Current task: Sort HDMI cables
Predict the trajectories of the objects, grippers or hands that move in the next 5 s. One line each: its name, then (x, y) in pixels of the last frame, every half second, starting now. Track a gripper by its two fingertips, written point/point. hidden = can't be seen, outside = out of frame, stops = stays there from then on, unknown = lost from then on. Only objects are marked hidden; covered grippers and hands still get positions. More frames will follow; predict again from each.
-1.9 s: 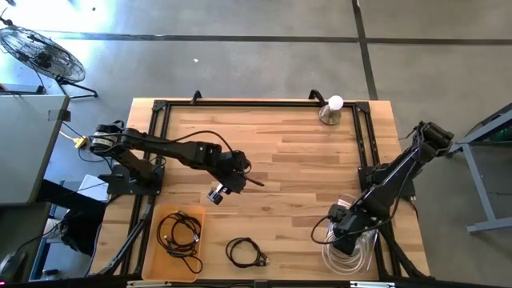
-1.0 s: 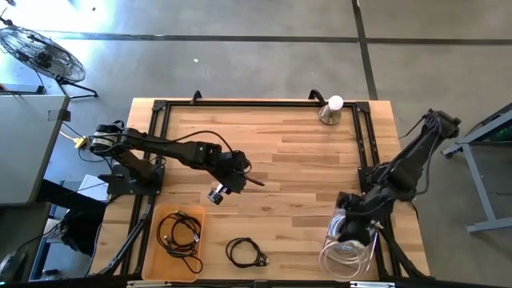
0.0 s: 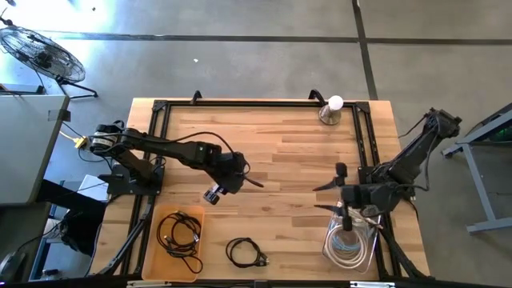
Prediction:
robot's left gripper: (237, 190)/(235, 194) (223, 215)/(220, 217) (237, 223)/(234, 227) (234, 226)/(233, 230) (238, 238)/(236, 242) (240, 233)/(235, 242) (247, 240)/(240, 255) (248, 233)/(239, 246) stops
robot's right gripper: (314, 205)/(313, 192) (302, 200)/(301, 187) (305, 211)/(302, 198) (300, 220)/(296, 208) stops

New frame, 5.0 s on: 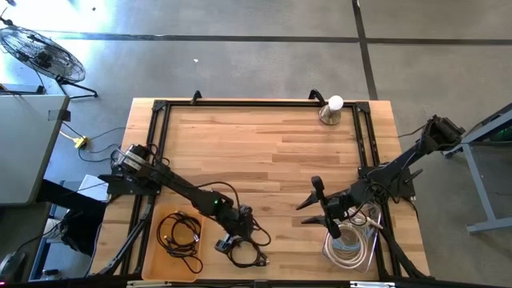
small coiled black HDMI cable: (246, 253) (246, 256) (247, 258) (247, 258) (242, 260) (238, 260) (236, 261) (214, 252) (188, 242) (173, 235) (175, 232)
robot's left gripper: (247, 234)/(240, 247) (249, 242)/(241, 254) (252, 243)/(243, 255) (253, 244)/(243, 255) (249, 252)/(248, 253) (248, 252)/(248, 253) (250, 253)/(249, 253) (231, 229)/(231, 229) (196, 216)/(196, 217) (183, 223)/(183, 224) (185, 215)/(184, 220)

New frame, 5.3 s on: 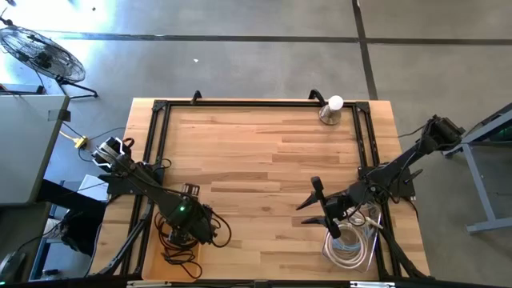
robot's left gripper: (189, 207)/(186, 218) (206, 168)/(203, 183) (196, 120)/(199, 137) (178, 114)/(182, 130) (170, 140)/(172, 152) (175, 145)/(175, 146) (179, 145)/(179, 145) (192, 152)/(192, 152) (202, 164)/(202, 164) stops
robot's right gripper: (301, 223)/(297, 211) (298, 202)/(298, 189) (322, 163)/(323, 156) (339, 130)/(339, 130) (321, 143)/(321, 143) (311, 147)/(311, 147) (318, 147)/(318, 147) (312, 157)/(312, 157) (312, 159)/(312, 159) (311, 160)/(311, 160) (312, 164)/(312, 164)

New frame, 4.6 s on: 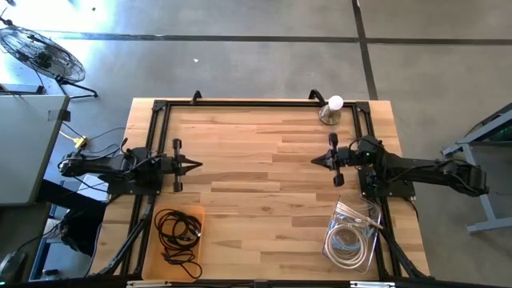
robot's right gripper: (311, 161)/(311, 161) (313, 164)/(313, 164) (316, 158)/(316, 158) (317, 161)/(317, 161) (322, 164)/(322, 164) (328, 163)/(328, 163) (328, 155)/(328, 155) (329, 150)/(329, 150) (327, 152)/(327, 152) (324, 155)/(324, 155) (324, 155)/(324, 155)

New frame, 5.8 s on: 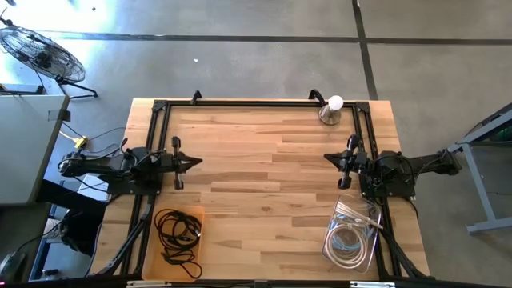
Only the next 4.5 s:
robot's left gripper: (202, 162)/(202, 162) (202, 171)/(202, 171) stops

